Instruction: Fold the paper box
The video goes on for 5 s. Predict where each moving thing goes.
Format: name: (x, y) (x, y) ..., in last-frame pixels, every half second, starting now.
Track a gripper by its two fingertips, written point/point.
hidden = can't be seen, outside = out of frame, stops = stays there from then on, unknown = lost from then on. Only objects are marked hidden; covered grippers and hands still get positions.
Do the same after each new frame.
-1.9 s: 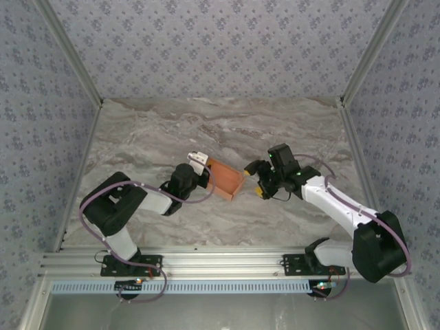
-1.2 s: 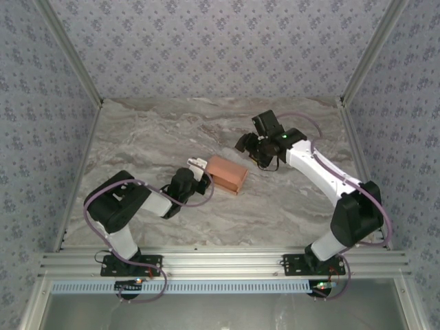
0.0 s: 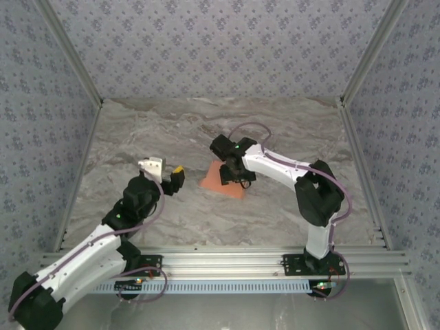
orange paper box: (225, 179) (226, 181) (228, 182) (228, 183) (226, 182) (222, 181) (219, 181) (217, 180) (216, 179) (214, 177) (219, 177)
robot's left gripper: (160, 164)/(180, 167) (179, 176)/(196, 180) (203, 165)/(216, 168) (206, 173)/(213, 174) (205, 172)/(210, 172) (205, 172)/(209, 172) (202, 169)/(206, 169) (200, 170)/(204, 169) (197, 169)/(201, 168) (198, 169)/(202, 168) (190, 174)/(199, 173)
robot's right gripper: (229, 180)/(247, 178) (235, 185)/(252, 183) (248, 188)/(264, 191) (252, 179)/(264, 186) (251, 178)/(262, 187) (236, 174)/(246, 185) (231, 173)/(240, 185) (231, 176)/(240, 187) (229, 176)/(239, 188) (224, 174)/(232, 184) (224, 171)/(227, 178)

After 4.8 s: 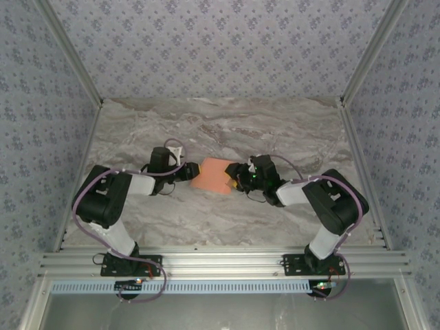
orange paper box: (213, 175) (228, 181) (242, 187) (246, 194) (247, 196) (248, 197) (245, 197) (236, 192) (230, 188) stops
robot's left gripper: (195, 170)/(200, 169) (185, 170)/(198, 177) (208, 184)/(217, 210) (220, 194)/(224, 219) (225, 194)/(227, 210) (226, 196)/(228, 209) (224, 197)/(225, 209) (217, 188)/(219, 200) (212, 188)/(216, 201) (207, 180)/(216, 204) (187, 171)/(207, 184)
robot's right gripper: (224, 171)/(228, 178) (232, 170)/(235, 178) (252, 182)/(255, 191) (255, 188)/(258, 197) (256, 190)/(258, 200) (256, 191)/(258, 201) (255, 187)/(259, 204) (263, 180)/(269, 197) (265, 170)/(276, 179) (256, 174)/(269, 171) (254, 174)/(262, 171)

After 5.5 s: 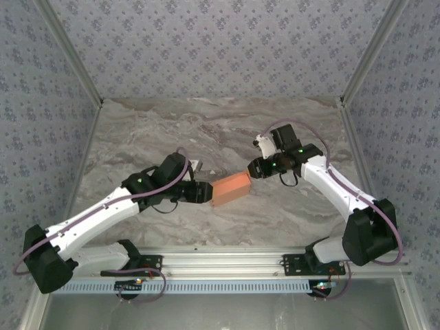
orange paper box: (230, 188) (229, 189) (228, 190) (229, 189) (231, 186) (233, 184) stops
robot's left gripper: (197, 192)/(210, 193) (201, 190)/(210, 191) (205, 187)/(210, 187) (201, 188)/(206, 188) (194, 185)/(200, 185) (201, 179)/(209, 181) (204, 175)/(211, 177) (208, 175)/(213, 176) (207, 173)/(212, 174) (212, 174)/(212, 174) (213, 175)/(213, 175)
robot's right gripper: (249, 171)/(256, 169) (247, 174)/(252, 172) (246, 175)/(248, 174) (247, 175)/(248, 174) (254, 176)/(254, 176) stops

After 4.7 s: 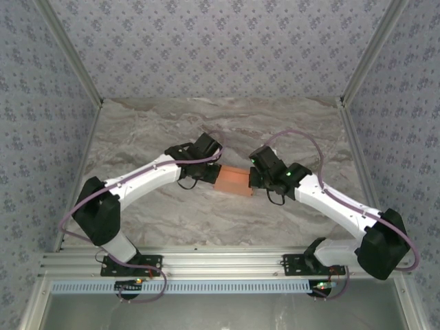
robot's left gripper: (212, 175)/(212, 175) (213, 174)/(213, 174) (213, 174)/(213, 174) (212, 174)/(212, 174) (209, 174)/(215, 175) (204, 166)/(216, 168) (202, 168)/(215, 167) (207, 174)/(219, 173) stops
robot's right gripper: (256, 177)/(257, 177) (256, 176)/(257, 176) (255, 175)/(256, 175) (255, 178)/(256, 178) (258, 180)/(258, 181) (259, 181)/(259, 181) (257, 181)/(257, 181) (255, 181)/(256, 181) (258, 182)/(264, 182) (256, 170)/(262, 170) (255, 172)/(267, 172)

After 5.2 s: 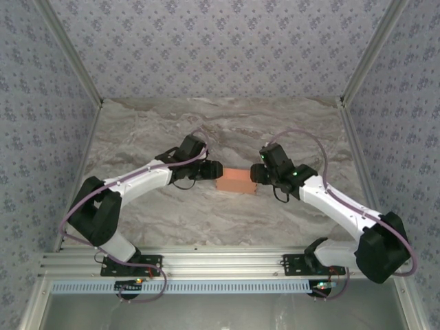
orange paper box: (236, 181) (236, 180) (236, 181) (237, 181) (235, 181) (228, 186) (225, 197) stops
robot's left gripper: (209, 174)/(220, 172) (206, 174)/(218, 173) (208, 176)/(219, 176) (208, 176)/(219, 176) (207, 175)/(218, 175) (171, 167)/(190, 161) (144, 179)/(163, 167) (132, 172)/(156, 169) (137, 178)/(160, 182) (131, 159)/(154, 160) (130, 158)/(152, 158)
robot's right gripper: (255, 172)/(268, 172) (257, 174)/(269, 175) (257, 175)/(269, 175) (238, 183)/(248, 166) (234, 185)/(235, 170) (227, 195)/(226, 182) (225, 221)/(222, 195) (230, 187)/(244, 159) (295, 168)/(321, 171) (289, 164)/(313, 163) (294, 156)/(317, 157)

